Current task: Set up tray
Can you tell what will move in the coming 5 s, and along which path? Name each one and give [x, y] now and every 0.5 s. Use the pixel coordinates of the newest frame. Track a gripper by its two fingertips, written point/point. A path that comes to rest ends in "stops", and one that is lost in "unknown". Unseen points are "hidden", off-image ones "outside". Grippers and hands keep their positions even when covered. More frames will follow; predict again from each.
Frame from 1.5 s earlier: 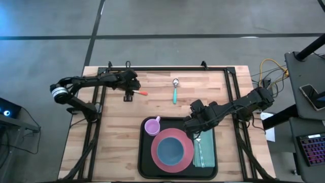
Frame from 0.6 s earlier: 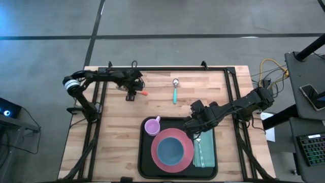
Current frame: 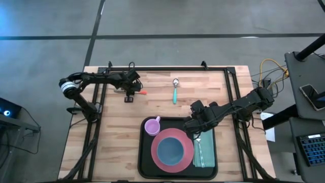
knife with orange handle: [130, 92] [132, 92] [134, 91] [136, 92] [140, 95] [146, 96] [153, 99] [157, 98] stops
robot's left gripper: [133, 95]/[133, 96] [135, 91]/[135, 91] [138, 93]/[138, 93] [141, 90]/[141, 90] [144, 96]/[144, 96] [148, 98]/[148, 98] [157, 101]/[157, 102] [161, 101]/[161, 102] [160, 103]/[160, 103] [162, 102]/[162, 103] [162, 99]/[161, 101]
robot's right gripper: [196, 113]/[199, 111] [189, 108]/[191, 107] [176, 97]/[177, 96] [162, 90]/[163, 89] [160, 95]/[164, 94] [160, 102]/[163, 101] [160, 104]/[163, 103] [162, 109]/[165, 108] [163, 109]/[164, 108] stops

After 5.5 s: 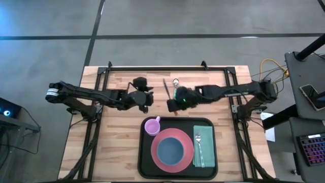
knife with orange handle: [170, 97] [194, 121] [203, 144] [202, 141] [203, 145] [204, 147] stops
robot's left gripper: [153, 87]/[153, 91] [148, 94]/[149, 98] [148, 95]/[149, 98] [147, 95]/[148, 99] [146, 96]/[147, 99] [145, 96]/[146, 100] [145, 96]/[146, 100] [145, 96]/[146, 100] [136, 98]/[137, 101] [132, 98]/[134, 101] [131, 99]/[133, 102]
robot's right gripper: [172, 107]/[172, 107] [194, 131]/[195, 131] [204, 153]/[204, 153] [203, 149]/[203, 149] [205, 156]/[205, 156] [204, 158]/[206, 157] [205, 157]/[210, 156] [195, 122]/[199, 122] [180, 100]/[183, 100] [172, 101]/[178, 100] [173, 101]/[178, 100]

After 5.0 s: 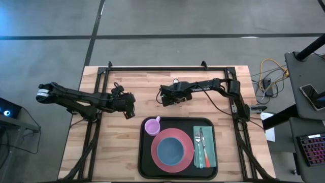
spoon with teal handle: [175, 91] [173, 90] [168, 90] [162, 88] [161, 85] [160, 85] [159, 84] [159, 82] [162, 75] [164, 74] [165, 77]
robot's left gripper: [131, 99]/[133, 102] [131, 99]/[133, 102] [134, 97]/[136, 100] [147, 89]/[148, 91] [154, 88]/[153, 89] [160, 87]/[159, 88] [161, 87]/[160, 88] [161, 85]/[161, 86] [163, 81]/[163, 81] [167, 82]/[168, 83] [161, 90]/[161, 91]
robot's right gripper: [173, 101]/[178, 100] [175, 101]/[176, 101] [169, 99]/[171, 99] [165, 98]/[167, 98] [162, 97]/[163, 97] [160, 99]/[161, 98] [160, 99]/[162, 99] [164, 104]/[168, 102] [173, 96]/[179, 95] [174, 92]/[180, 90] [177, 87]/[182, 87]

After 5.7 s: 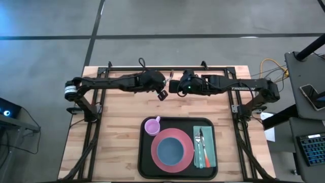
spoon with teal handle: [166, 82] [161, 86] [156, 91] [158, 93] [162, 95] [166, 98] [169, 103] [170, 103] [172, 104] stops
robot's left gripper: [164, 84]/[164, 85] [165, 84]/[166, 85] [158, 85]/[158, 86] [156, 95]/[156, 96] [158, 94]/[158, 95] [165, 94]/[164, 94] [168, 98]/[168, 99] [170, 99]/[169, 99] stops
robot's right gripper: [172, 86]/[175, 86] [171, 84]/[174, 84] [188, 96]/[191, 94] [178, 100]/[179, 96] [174, 96]/[175, 93] [174, 84]/[176, 83] [171, 84]/[174, 83] [169, 92]/[173, 90] [167, 93]/[170, 92] [166, 95]/[169, 94] [167, 95]/[169, 94]

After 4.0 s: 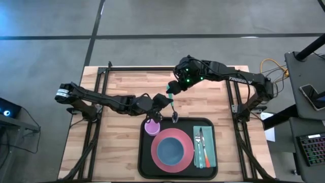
spoon with teal handle: [172, 104] [172, 103] [173, 103] [180, 104] [197, 118] [210, 131] [218, 138] [223, 142] [223, 142] [223, 143] [221, 144]
robot's left gripper: [172, 100]/[171, 100] [172, 99]/[171, 100] [172, 99]/[171, 100] [169, 94]/[169, 96] [151, 89]/[151, 91] [147, 102]/[147, 104] [147, 102]/[147, 104] [147, 102]/[147, 104] [145, 102]/[145, 104] stops
robot's right gripper: [167, 93]/[170, 92] [166, 95]/[169, 94] [167, 95]/[169, 94] [170, 95]/[171, 95] [199, 112]/[199, 111] [207, 132]/[207, 132] [213, 130]/[214, 128] [224, 141]/[230, 138] [223, 141]/[227, 139] [226, 144]/[227, 143] [218, 146]/[219, 146]

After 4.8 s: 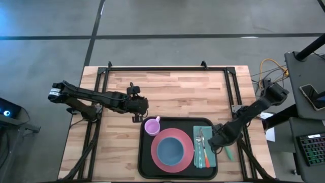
spoon with teal handle: [223, 144] [217, 144] [210, 145] stops
robot's left gripper: [143, 102]/[144, 104] [143, 101]/[143, 104] [139, 100]/[140, 103] [135, 97]/[136, 100] [130, 97]/[131, 100] [135, 106]/[134, 109] [118, 100]/[117, 102] [119, 99]/[119, 101] [121, 100]/[121, 102] [124, 104]/[124, 106] [129, 107]/[129, 109]
robot's right gripper: [224, 144]/[225, 144] [212, 146]/[213, 146] [208, 143]/[209, 143] [204, 140]/[208, 139] [196, 117]/[200, 113] [185, 111]/[187, 107] [189, 109]/[187, 105] [201, 105]/[200, 102] [200, 112]/[199, 110] [203, 112]/[203, 109] [206, 109]/[205, 107]

